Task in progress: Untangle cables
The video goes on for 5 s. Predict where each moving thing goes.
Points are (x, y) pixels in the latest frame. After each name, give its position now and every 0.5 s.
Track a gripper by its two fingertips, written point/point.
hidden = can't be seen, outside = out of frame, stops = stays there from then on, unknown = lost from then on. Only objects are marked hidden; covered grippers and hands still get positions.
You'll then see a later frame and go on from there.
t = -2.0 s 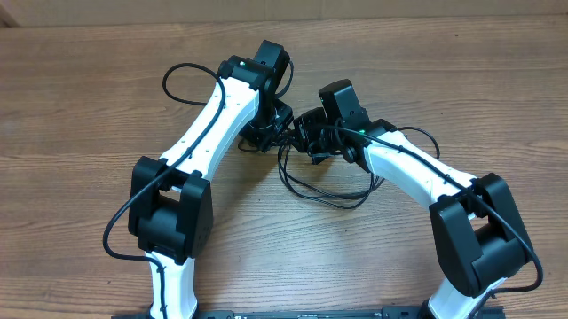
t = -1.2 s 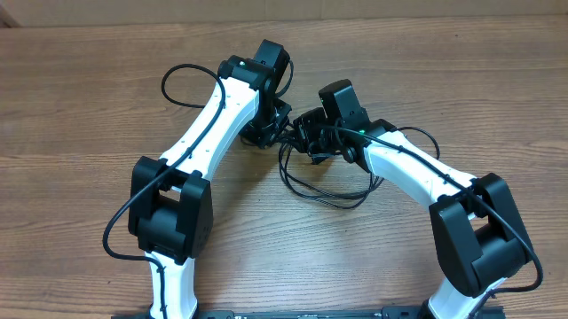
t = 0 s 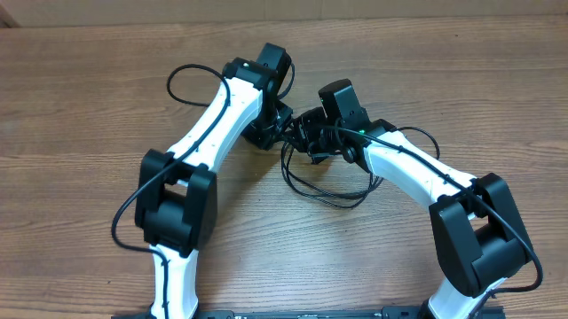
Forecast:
short black USB cable: (280, 135) (283, 133) (285, 132) (291, 131) (296, 130) (291, 127) (286, 125) (285, 124) (286, 124) stops
robot's left gripper: (269, 146)/(279, 134) (268, 141)/(269, 140) (268, 143)/(268, 142) (273, 142)/(273, 142) (282, 140)/(283, 140) (269, 136)/(269, 135) (267, 134)/(268, 134) (265, 133)/(265, 133) (271, 138)/(271, 138) (273, 141)/(273, 141) (275, 141)/(275, 141)
robot's right gripper: (286, 137)/(286, 137) (287, 132)/(290, 139) (286, 122)/(297, 136) (319, 151)/(327, 162) (288, 161)/(293, 169) (286, 152)/(288, 156) (285, 141)/(290, 154) (286, 142)/(291, 157) (286, 132)/(291, 148) (289, 127)/(294, 143) (289, 132)/(289, 133)

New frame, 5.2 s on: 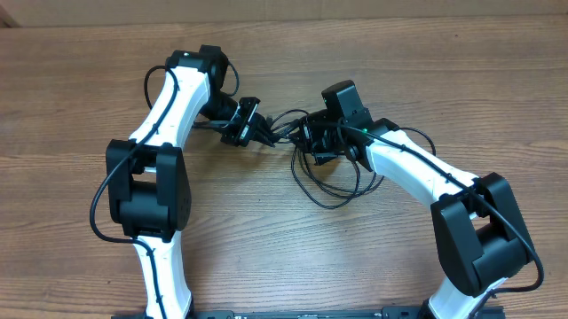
short black USB cable: (290, 129) (290, 136) (289, 141) (288, 142) (287, 141) (286, 141) (284, 140) (284, 139) (288, 139) (295, 140) (300, 141)
robot's left gripper: (275, 142)/(276, 141) (256, 145)/(276, 128) (259, 143)/(289, 129) (265, 137)/(278, 137) (279, 143)/(283, 145) (281, 144)/(281, 144) (267, 145)/(267, 145) (259, 143)/(260, 143) (257, 144)/(257, 144) (269, 152)/(270, 152) (275, 155)/(275, 155)
robot's right gripper: (293, 140)/(293, 140) (294, 151)/(294, 151) (292, 153)/(292, 153) (291, 154)/(291, 154) (291, 155)/(291, 155) (291, 155)/(291, 155) (287, 157)/(287, 157) (302, 146)/(302, 146) (318, 147)/(318, 147) (343, 142)/(343, 142) (336, 112)/(351, 127)

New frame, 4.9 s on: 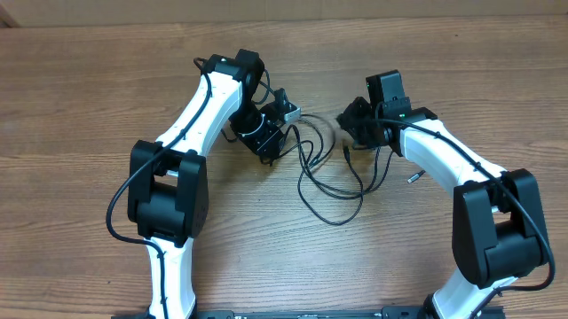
short black USB cable: (300, 141) (298, 142) (297, 141) (295, 142) (285, 143) (274, 143) (269, 144) (269, 144) stops
robot's left gripper: (275, 155)/(275, 155) (278, 155)/(278, 155) (286, 149)/(286, 149) (291, 147)/(292, 147) (271, 135)/(271, 135) (265, 132)/(265, 132) (270, 130)/(270, 130) stops
robot's right gripper: (339, 117)/(349, 126) (327, 135)/(345, 149) (319, 156)/(334, 164) (318, 160)/(330, 166) (299, 161)/(314, 162) (283, 163)/(295, 160) (279, 156)/(291, 153) (278, 151)/(286, 148) (277, 147)/(284, 144) (277, 144)/(280, 142) (278, 146)/(278, 146)

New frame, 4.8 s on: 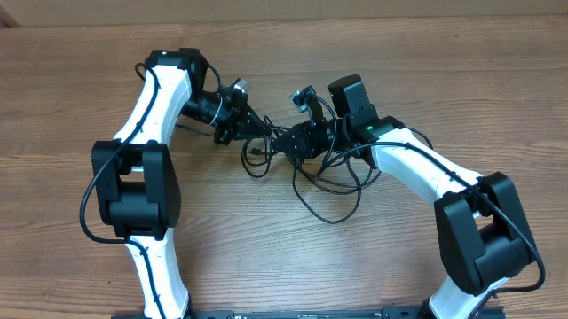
short black USB cable: (265, 146) (270, 152) (279, 150) (284, 151) (288, 152) (284, 159) (280, 163) stops
robot's left gripper: (271, 132)/(271, 132) (259, 144)/(281, 124) (253, 150)/(282, 139) (269, 153)/(295, 151) (268, 148)/(292, 148) (266, 162)/(288, 163) (265, 160)/(288, 161) (257, 158)/(282, 160) (248, 149)/(268, 150) (259, 140)/(277, 137) (279, 148)/(290, 144)
robot's right gripper: (277, 144)/(278, 144) (285, 152)/(285, 152) (296, 152)/(296, 152) (303, 163)/(303, 163) (305, 159)/(305, 159) (300, 159)/(300, 159) (298, 160)/(298, 160) (300, 159)/(300, 159) (329, 163)/(330, 164) (335, 162)/(341, 166) (341, 160)/(347, 164)

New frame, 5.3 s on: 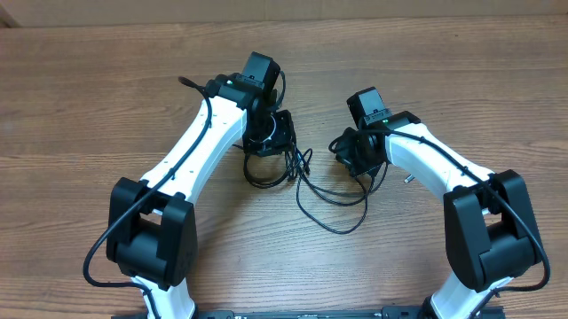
robot's left gripper: (283, 151)/(292, 148) (286, 159)/(292, 157) (284, 157)/(290, 156) (287, 156)/(292, 155) (289, 158)/(289, 158) (282, 152)/(282, 152) (286, 155)/(286, 155) (283, 159)/(283, 159) (283, 159)/(283, 159) (283, 158)/(283, 158) (281, 154)/(281, 154)
robot's right gripper: (341, 160)/(347, 164) (341, 160)/(347, 164) (342, 160)/(347, 163) (343, 161)/(346, 163) (344, 169)/(345, 170) (306, 154)/(317, 162) (291, 144)/(299, 151) (290, 150)/(299, 159) (290, 156)/(298, 164) (288, 140)/(298, 151) (298, 148)/(302, 152)

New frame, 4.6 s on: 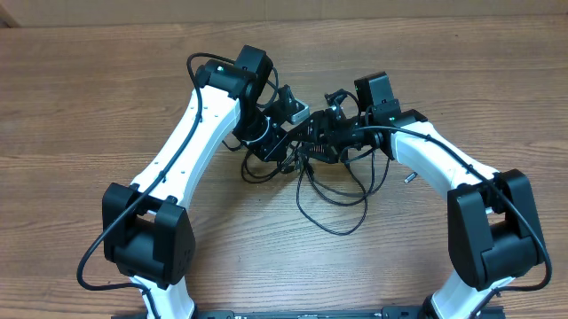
short black USB cable: (275, 156) (271, 157) (271, 152) (268, 152) (264, 151) (258, 151) (254, 151) stops
robot's left gripper: (283, 158)/(283, 158) (278, 151)/(278, 151) (276, 144)/(276, 144) (262, 117)/(262, 117) (218, 121)/(218, 121) (200, 132)/(201, 132) (201, 139)/(201, 139) (200, 141)/(202, 140) (200, 141)/(202, 140) (205, 150)/(205, 150) (211, 167)/(211, 167)
robot's right gripper: (289, 139)/(299, 150) (300, 149)/(302, 151) (302, 157)/(302, 157) (309, 158)/(309, 158) (321, 159)/(321, 159) (302, 156)/(305, 157) (279, 154)/(309, 166) (281, 153)/(316, 166) stops

